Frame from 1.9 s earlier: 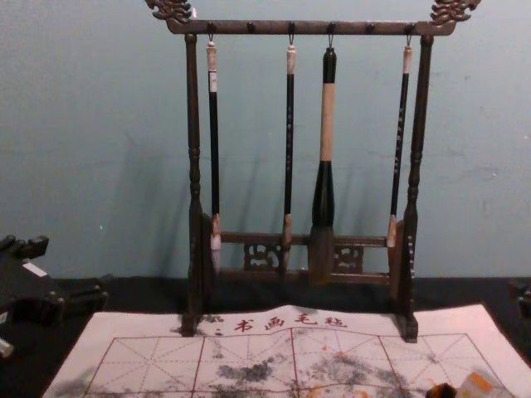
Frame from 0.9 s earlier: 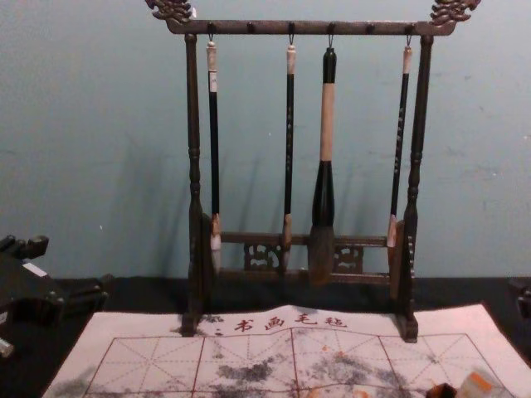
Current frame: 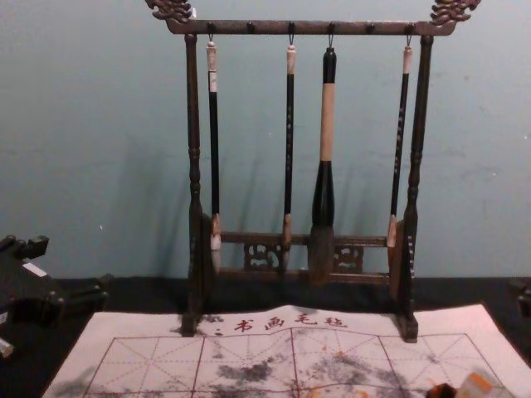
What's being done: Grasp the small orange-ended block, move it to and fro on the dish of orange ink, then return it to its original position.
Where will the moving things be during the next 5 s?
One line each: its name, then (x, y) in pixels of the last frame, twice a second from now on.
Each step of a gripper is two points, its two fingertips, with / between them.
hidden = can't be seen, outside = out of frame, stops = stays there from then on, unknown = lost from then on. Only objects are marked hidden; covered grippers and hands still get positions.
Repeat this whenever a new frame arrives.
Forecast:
right gripper: (512, 289)/(521, 307) (514, 270)/(528, 289) (522, 296)/(529, 317) (522, 318)/(529, 346) (519, 337)/(529, 374) (515, 353)/(525, 396) (508, 362)/(511, 396) (503, 362)/(504, 396) (501, 365)/(501, 396) (499, 366)/(498, 396) (492, 371)/(487, 396)

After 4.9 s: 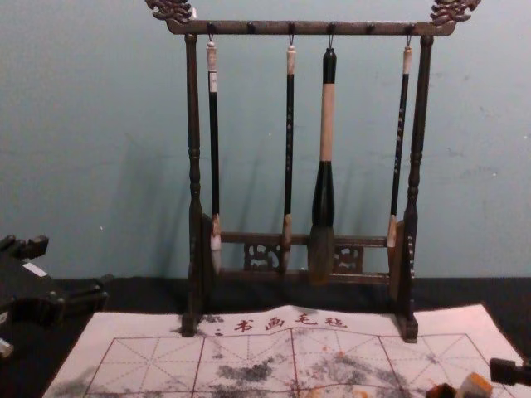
small orange-ended block: (471, 391) (472, 391) (471, 391) (471, 391) (469, 387) (472, 372) (458, 329) (420, 340) (377, 365) (334, 391) (320, 395)
right gripper: (493, 370)/(490, 396) (489, 376)/(479, 391) (488, 375)/(478, 389) (487, 374)/(478, 388) (490, 366)/(482, 382) (498, 344)/(491, 360) (489, 301)/(480, 316) (446, 313)/(439, 329) (396, 339)/(391, 357) (346, 366)/(343, 386) (330, 377)/(326, 395)

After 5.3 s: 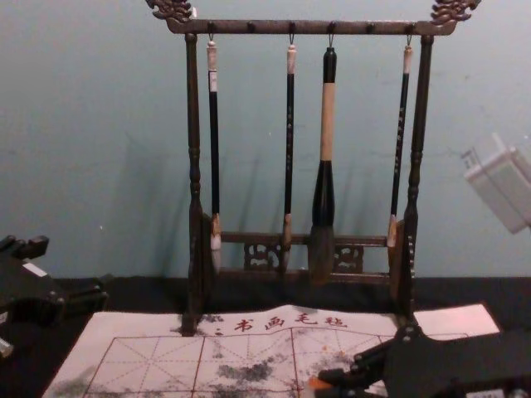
small orange-ended block: (314, 396) (310, 390) (330, 388) (334, 394) (319, 396) (305, 396) (315, 391) (324, 386) (325, 392) (313, 396) (318, 395)
right gripper: (321, 378)/(318, 396) (320, 364)/(317, 384) (339, 359)/(336, 379) (345, 374)/(343, 393) (328, 384)/(328, 396) (310, 381)/(309, 396) (321, 368)/(319, 386) (332, 355)/(329, 376) (333, 369)/(331, 388) (319, 381)/(316, 396) (325, 377)/(323, 395)

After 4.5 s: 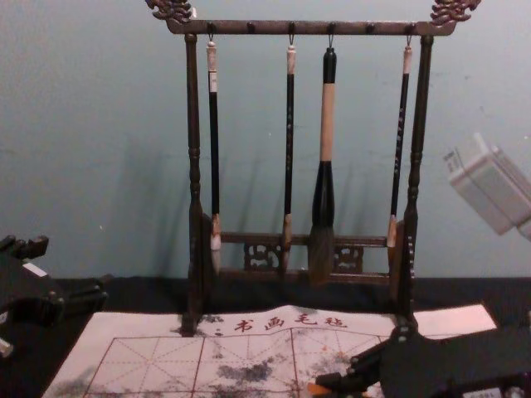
small orange-ended block: (313, 396) (318, 395) (323, 394) (322, 393) (306, 394) (308, 394) (323, 393) (321, 393) (308, 393) (324, 390) (318, 388)
right gripper: (319, 381)/(316, 396) (325, 377)/(323, 395) (332, 373)/(330, 392) (331, 371)/(329, 391) (315, 374)/(311, 394) (317, 374)/(314, 393) (333, 371)/(330, 391) (331, 371)/(328, 391) (316, 371)/(314, 391) (334, 363)/(331, 384) (327, 360)/(324, 382)

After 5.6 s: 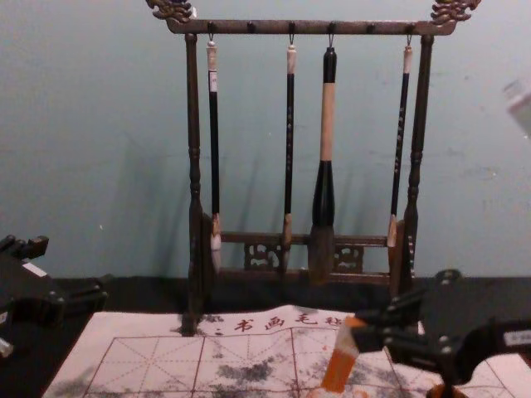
small orange-ended block: (344, 355) (409, 335) (464, 326) (474, 354) (475, 374) (472, 383) (468, 389) (463, 391) (460, 391) (463, 391) (468, 391)
right gripper: (358, 318)/(354, 338) (428, 300)/(423, 319) (488, 293)/(481, 311) (496, 322)/(489, 340) (494, 340)/(489, 360) (488, 355)/(483, 375) (482, 367)/(477, 386) (475, 371)/(470, 388) (472, 371)/(467, 388) (473, 370)/(465, 391) (474, 368)/(460, 396)

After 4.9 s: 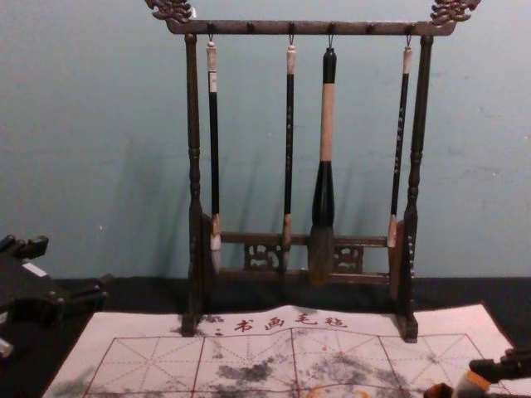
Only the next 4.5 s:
right gripper: (473, 370)/(461, 396) (479, 359)/(455, 396) (482, 329)/(454, 388) (493, 287)/(508, 307) (521, 363)/(527, 379) stops

